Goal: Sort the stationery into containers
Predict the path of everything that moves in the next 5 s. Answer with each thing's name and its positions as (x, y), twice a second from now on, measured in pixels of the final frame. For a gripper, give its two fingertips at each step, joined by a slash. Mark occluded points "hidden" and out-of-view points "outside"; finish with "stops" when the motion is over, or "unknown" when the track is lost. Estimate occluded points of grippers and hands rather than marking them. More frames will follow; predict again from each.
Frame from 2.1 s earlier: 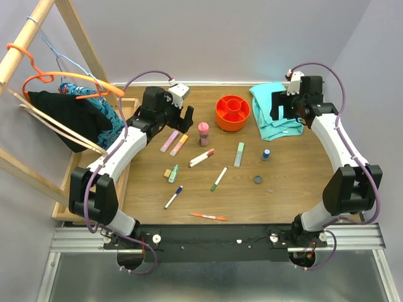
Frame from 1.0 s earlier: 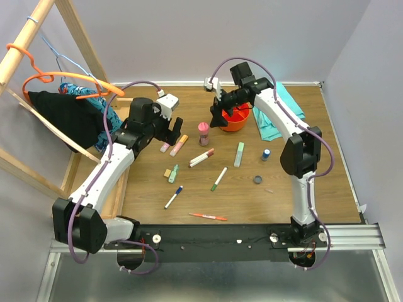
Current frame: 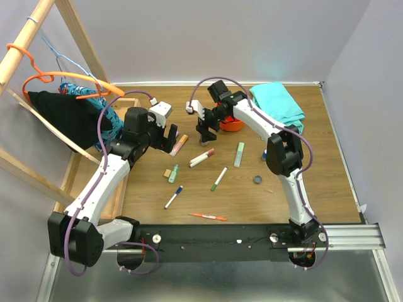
pink-capped clear bottle: (203, 134) (205, 130) (216, 111) (236, 90) (236, 94) (236, 101) (235, 106) stops
purple highlighter: (169, 141) (169, 141) (169, 141) (169, 141) (169, 141) (169, 141) (169, 141) (169, 141) (169, 141) (169, 141) (174, 133)
robot's left gripper: (157, 131)/(175, 140) (157, 131)/(176, 139) (161, 131)/(179, 139) (164, 124)/(182, 133) (165, 125)/(182, 133) (165, 128)/(182, 136) (164, 130)/(181, 138) (156, 124)/(172, 132) (162, 128)/(175, 135) (166, 134)/(176, 139) (176, 130)/(180, 132)
robot's right gripper: (201, 142)/(201, 128) (200, 137)/(200, 129) (211, 104)/(214, 96) (232, 90)/(237, 83) (232, 96)/(237, 89) (231, 104)/(236, 98) (231, 107)/(239, 98) (239, 89)/(250, 79) (245, 89)/(257, 79) (246, 88)/(259, 78) (250, 90)/(262, 82)

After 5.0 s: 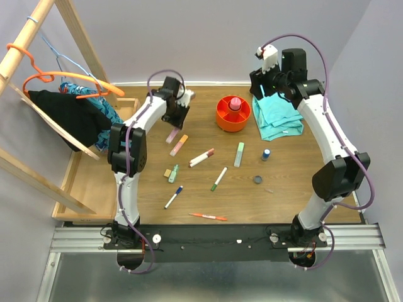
purple highlighter: (174, 132) (203, 97) (220, 94) (222, 98) (222, 105) stops
orange highlighter: (179, 145) (179, 145) (179, 145) (179, 145) (179, 145) (179, 145) (179, 145) (179, 145) (192, 129) (214, 105) (223, 99)
robot's left gripper: (177, 127)/(181, 128) (207, 87)/(211, 88) (220, 82)/(223, 84) (222, 89)/(224, 91) (215, 90)/(222, 94) (187, 104)/(196, 111) (177, 133)/(186, 139) (181, 139)/(184, 142) (194, 112)/(197, 114) (219, 92)/(222, 94) (224, 89)/(227, 91)
robot's right gripper: (251, 90)/(263, 82) (267, 85)/(281, 80) (267, 88)/(281, 83) (267, 89)/(280, 84) (265, 92)/(279, 87) (263, 94)/(276, 89) (260, 99)/(273, 96) (260, 102)/(273, 99) (260, 104)/(273, 101) (259, 105)/(272, 103) (259, 106)/(271, 104)

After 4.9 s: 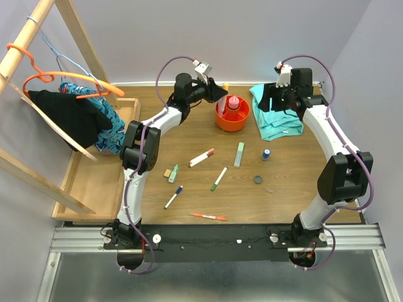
orange highlighter: (224, 98) (222, 103) (221, 108) (219, 108) (219, 108) (219, 108) (219, 108) (219, 108) (219, 108) (219, 108) hidden
green highlighter: (239, 155) (239, 155) (239, 155) (239, 155) (239, 155) (239, 155) (238, 154) (233, 140) (221, 110) (218, 104) (218, 104)
robot's left gripper: (223, 89)/(226, 90) (222, 95)/(225, 97) (216, 102)/(220, 104) (194, 93)/(203, 97) (180, 103)/(190, 107) (179, 114)/(189, 118) (179, 115)/(189, 119) (186, 116)/(196, 120) (186, 116)/(197, 120) (186, 117)/(197, 122) (186, 119)/(197, 124)
robot's right gripper: (259, 106)/(271, 104) (258, 106)/(271, 104) (247, 125)/(258, 125) (240, 134)/(252, 135) (238, 140)/(249, 141) (236, 145)/(244, 146) (237, 149)/(241, 149) (229, 130)/(233, 130) (215, 100)/(218, 98) (212, 95)/(215, 92) (213, 97)/(216, 94)

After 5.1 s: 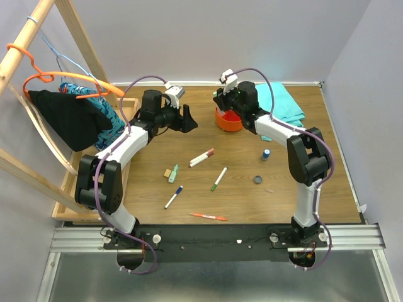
robot's left gripper: (186, 120)/(197, 124) (184, 124)/(196, 129) (183, 127)/(195, 134) (196, 137)/(205, 146) (200, 142)/(207, 149) (204, 145)/(210, 152) (206, 144)/(211, 151) (205, 144)/(212, 150) (205, 146)/(211, 152) (206, 146)/(212, 152) (207, 139)/(213, 145)
robot's right gripper: (213, 98)/(217, 96) (215, 103)/(219, 101) (217, 103)/(224, 98) (233, 109)/(241, 104) (248, 116)/(256, 113) (253, 117)/(261, 114) (255, 118)/(262, 116) stops

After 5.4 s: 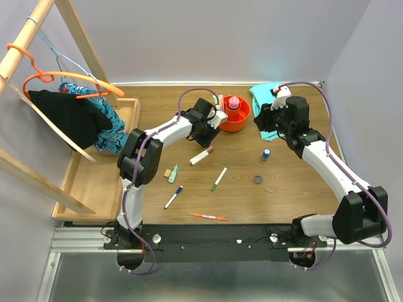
white marker with peach cap: (201, 154) (201, 155) (201, 155) (201, 155) (201, 154) (202, 155) (222, 103) (230, 87) (229, 87) (233, 99) (236, 104)
robot's left gripper: (202, 140)/(208, 146) (202, 143)/(207, 148) (204, 141)/(210, 147) (205, 143)/(211, 149) (204, 147)/(209, 152) (209, 152)/(210, 153) (227, 95)/(228, 96) (232, 75)/(233, 76) (230, 75)/(231, 76) (227, 82)/(232, 84) (216, 74)/(223, 79)

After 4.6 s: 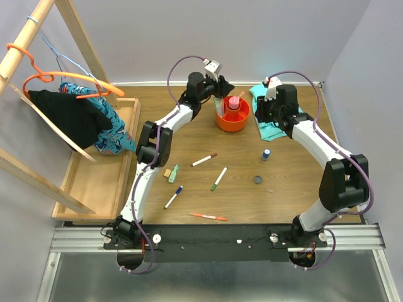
white marker with brown cap: (204, 160) (204, 160) (204, 160) (204, 160) (204, 160) (203, 158) (218, 116) (226, 81) (230, 84) (234, 93) (232, 94)
robot's left gripper: (226, 82)/(232, 85) (213, 76)/(220, 83) (210, 149)/(214, 158) (210, 148)/(214, 156) (210, 153)/(213, 158) (212, 156)/(212, 157) (226, 110)/(226, 111) (229, 69)/(230, 70) (232, 73)/(233, 74) (236, 82)/(238, 83) (231, 87)/(233, 88)
robot's right gripper: (256, 114)/(262, 112) (259, 113)/(266, 111) (261, 119)/(268, 118) (266, 122)/(274, 121) (268, 122)/(275, 121) (269, 123)/(277, 122) (269, 124)/(276, 123) (267, 114)/(274, 114) stops

